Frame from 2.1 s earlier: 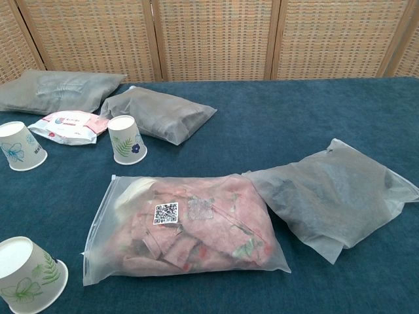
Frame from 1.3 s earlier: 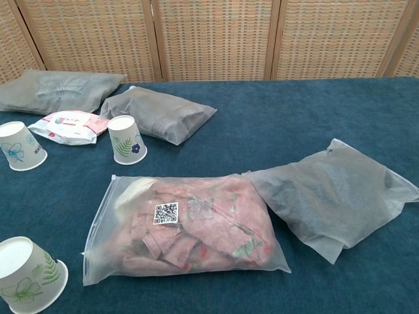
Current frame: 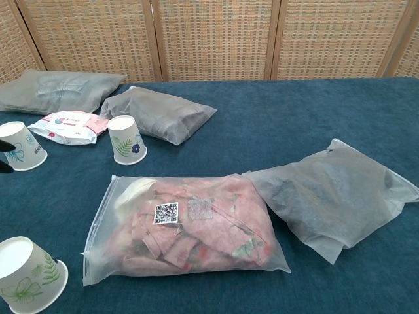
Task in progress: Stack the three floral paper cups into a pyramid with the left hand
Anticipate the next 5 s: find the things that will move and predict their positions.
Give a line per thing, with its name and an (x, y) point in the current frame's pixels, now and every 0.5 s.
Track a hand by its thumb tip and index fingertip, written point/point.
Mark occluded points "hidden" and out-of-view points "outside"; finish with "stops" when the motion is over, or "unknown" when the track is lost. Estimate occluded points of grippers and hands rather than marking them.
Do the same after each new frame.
paper cup with green flower: (29, 275) (29, 275) (29, 275) (28, 276) (24, 265) (20, 217) (26, 166) (44, 149) (56, 141) (71, 141) (83, 141)
left robot hand: (0, 229)/(12, 171) (0, 275)/(31, 214) (0, 291)/(42, 231) (0, 298)/(47, 244) (0, 285)/(37, 239) (0, 231)/(27, 194) (11, 177)/(31, 146) (32, 161)/(51, 130) (46, 151)/(60, 121) (63, 151)/(75, 120) (75, 151)/(84, 120)

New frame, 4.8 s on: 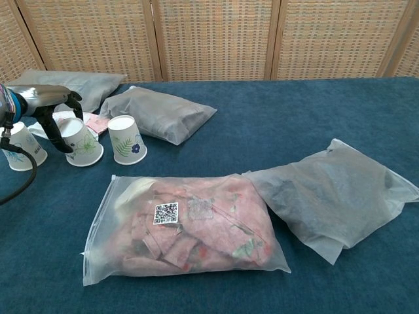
paper cup with green flower: (79, 142) (88, 141) (92, 141) stops
paper cup with blue flower: (21, 147) (21, 147) (21, 147) (21, 147) (21, 147) (21, 147) (21, 147) (21, 148) (21, 149) (35, 128) (68, 107)
left robot hand: (72, 151)/(82, 121) (81, 150)/(88, 120) (79, 148)/(92, 107) (66, 131)/(81, 76) (1, 97)/(24, 39) outside (0, 151)/(6, 118) (1, 155)/(15, 120) (9, 153)/(18, 125) (23, 132)/(31, 102) (55, 111)/(64, 79)

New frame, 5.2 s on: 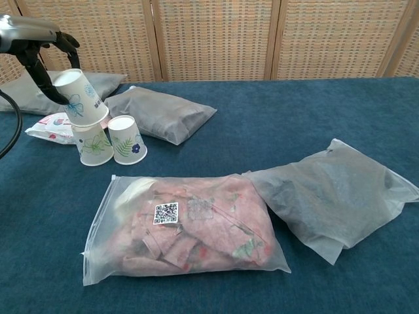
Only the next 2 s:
paper cup with blue flower: (81, 99) (91, 101) (98, 106) stops
left robot hand: (68, 103)/(77, 70) (80, 105)/(88, 73) (86, 112)/(98, 78) (77, 95)/(95, 47) (15, 92)/(40, 5)

